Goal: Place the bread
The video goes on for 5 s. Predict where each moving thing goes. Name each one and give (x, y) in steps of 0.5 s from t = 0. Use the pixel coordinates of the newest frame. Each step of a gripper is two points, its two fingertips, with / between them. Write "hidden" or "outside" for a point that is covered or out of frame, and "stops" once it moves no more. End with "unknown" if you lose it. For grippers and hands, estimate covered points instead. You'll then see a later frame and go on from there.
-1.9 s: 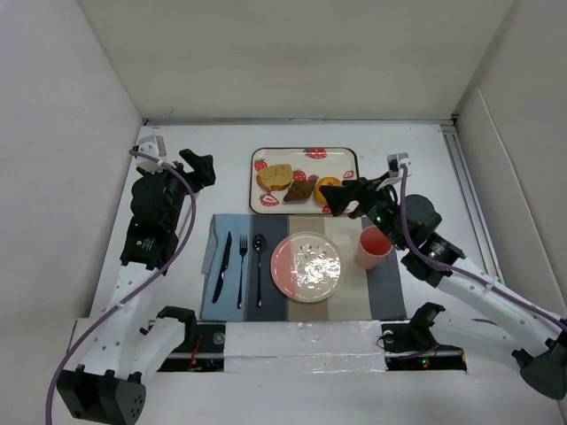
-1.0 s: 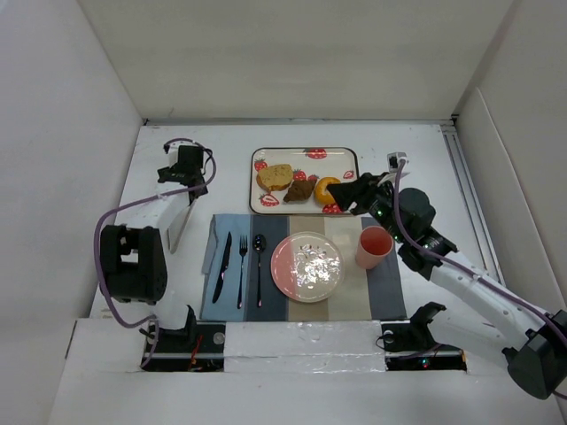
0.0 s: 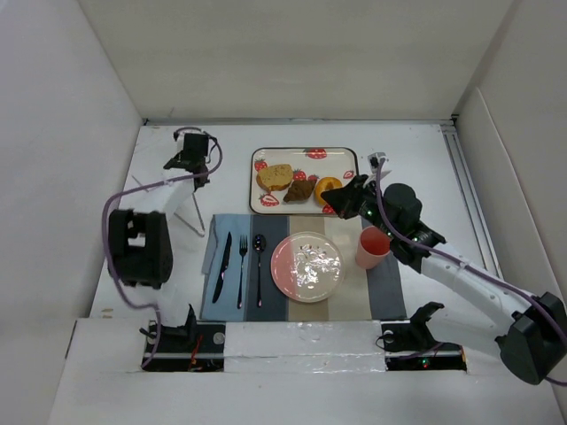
metal tongs: (179, 200) (245, 185) (251, 192) (252, 203) (250, 200) (280, 186) (309, 203) (317, 208) (313, 202) (317, 197) (317, 231)
brown croissant: (299, 190) (299, 190) (299, 190) (299, 190) (299, 190) (299, 190) (299, 190) (299, 190) (298, 190) (291, 181) (289, 214)
robot's left gripper: (190, 181)/(192, 181) (253, 174)/(254, 174) (255, 190)/(255, 191) (255, 199)/(255, 200) (247, 185)/(255, 200) (227, 188)/(248, 194) (200, 208)/(227, 209) stops
robot's right gripper: (320, 194)/(320, 194) (280, 236)/(288, 220) (252, 251)/(256, 237) (241, 243)/(241, 231) (251, 234)/(252, 229) (277, 213)/(283, 211) (312, 217)/(323, 215) (320, 227)/(333, 224) (316, 222)/(327, 218) (320, 218)/(324, 217) (322, 257)/(326, 256)

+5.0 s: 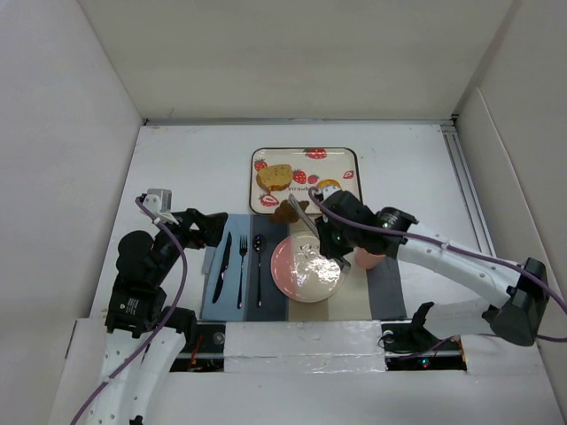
metal tongs: (317, 230) (317, 246) (325, 239) (335, 213) (332, 210) (329, 207) (327, 202) (327, 210) (331, 239) (338, 277) (323, 225)
brown croissant: (289, 212) (292, 241) (293, 259) stops
orange bagel: (329, 192) (329, 192) (329, 192) (329, 192) hidden (328, 182) (327, 182) (323, 186) (317, 212) (325, 251) (326, 254)
robot's right gripper: (321, 251)/(325, 249) (327, 297)/(333, 295) (325, 249)/(337, 246) (333, 234)/(345, 231) (333, 227)/(342, 224) (331, 226)/(341, 221) (328, 222)/(339, 217) (332, 224)/(338, 221) (337, 264)/(343, 262) (340, 298)/(351, 295) (320, 254)/(331, 252)

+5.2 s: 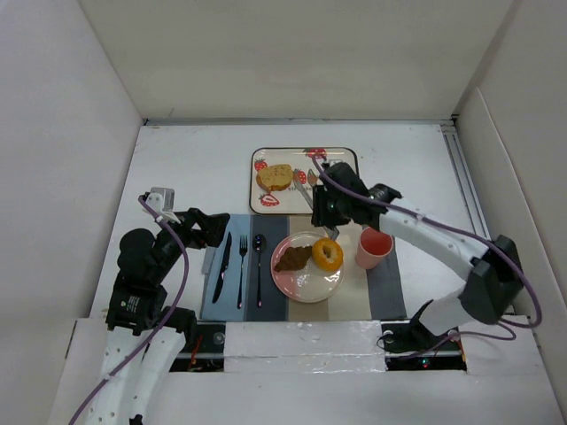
metal tongs: (316, 200) (304, 188) (307, 204) (321, 252) (346, 294) (341, 277) (370, 225) (412, 163) (404, 181) (408, 185) (409, 187)
slice of bread: (275, 177) (276, 178) (275, 187) (271, 231) (299, 282) (304, 285) stops
robot's right gripper: (312, 221)/(324, 220) (298, 209)/(308, 209) (306, 215)/(309, 215) (326, 287)/(328, 285) (350, 316)/(354, 315) (342, 309)/(355, 304) (338, 222)/(346, 221) (404, 179)/(408, 181) (398, 196)/(405, 197) (401, 191)/(425, 194) (354, 146)/(379, 147)

